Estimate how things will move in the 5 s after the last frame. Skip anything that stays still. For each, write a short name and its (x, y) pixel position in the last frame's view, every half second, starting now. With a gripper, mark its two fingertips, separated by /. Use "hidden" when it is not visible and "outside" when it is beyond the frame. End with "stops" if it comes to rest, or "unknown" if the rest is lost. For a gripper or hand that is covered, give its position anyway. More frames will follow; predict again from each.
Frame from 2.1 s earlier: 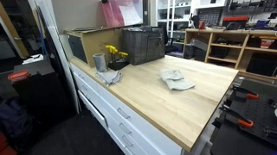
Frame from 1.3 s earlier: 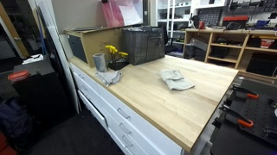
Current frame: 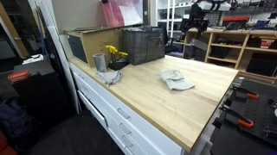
gripper: (197, 39)/(184, 39) (199, 54)/(185, 56) (199, 55)/(185, 57) (198, 65)/(185, 66) (194, 71)/(181, 71) (188, 72)/(175, 71) (186, 78)/(173, 76) (186, 78)/(175, 77) (181, 78)/(177, 77) (180, 75)/(180, 75) (171, 69)/(171, 69)

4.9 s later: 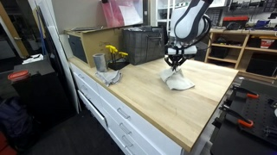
off-white cloth towel: (176, 79) (175, 77) (175, 76) (175, 77) (174, 78) (172, 78) (167, 80) (158, 81) stops
gripper: (174, 71)/(174, 71) (165, 63)/(165, 63) (167, 61)/(167, 61) (170, 65)/(169, 65) (165, 66)/(165, 66) (158, 66)/(158, 66) (152, 70)/(152, 70) (143, 67)/(143, 67) (146, 63)/(145, 63) (154, 63)/(153, 63) (159, 67)/(159, 67)

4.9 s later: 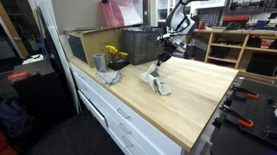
off-white cloth towel: (155, 81) (160, 81) (172, 81) (177, 81) (180, 81) stops
gripper: (158, 67)/(157, 67) (171, 73)/(171, 72) (190, 79)/(190, 79) (199, 80)/(199, 80) (193, 87)/(186, 84) (197, 83)/(183, 81) (194, 71)/(180, 71) (184, 70)/(171, 70) (182, 75)/(169, 76) (184, 74)/(175, 76) (180, 77)/(177, 77)

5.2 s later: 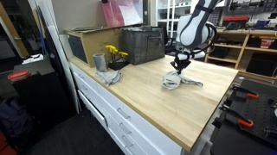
off-white cloth towel: (179, 80) (180, 75) (190, 69) (190, 74) (190, 74) (190, 74) (190, 74) (189, 74) (180, 73) (172, 71) (170, 74)
gripper: (179, 74)/(179, 74) (183, 62)/(183, 62) (196, 55)/(195, 55) (209, 58)/(203, 58) (197, 66)/(185, 65) (184, 70)/(172, 67) (183, 75)/(172, 74) (180, 77)/(176, 76) (170, 70)/(169, 70) (160, 59)/(159, 59) (164, 62)/(160, 61)

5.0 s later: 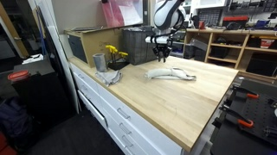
off-white cloth towel: (170, 74) (170, 74) (170, 74) (170, 74) (170, 74) (170, 74) (170, 74) (170, 74) (174, 71) (187, 67) (187, 70)
gripper: (164, 62)/(160, 61) (178, 83)/(166, 82) (195, 83)/(180, 84) (203, 77)/(188, 79) (201, 77)/(188, 79) (190, 70)/(179, 72) (183, 72)/(176, 73) (178, 71)/(177, 71) (182, 62)/(181, 62) (196, 57)/(194, 57) (201, 57)/(192, 60)

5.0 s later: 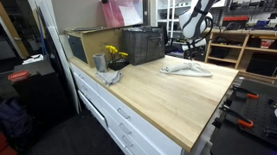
gripper: (201, 57)/(192, 60) (188, 63)/(176, 63) (177, 65)/(166, 64) (174, 67)/(166, 66) (171, 66)/(169, 66) (170, 64)/(169, 64) (169, 56)/(169, 56) (169, 51)/(169, 51) (172, 48)/(168, 47) (170, 53)/(161, 52) (168, 65)/(158, 63)

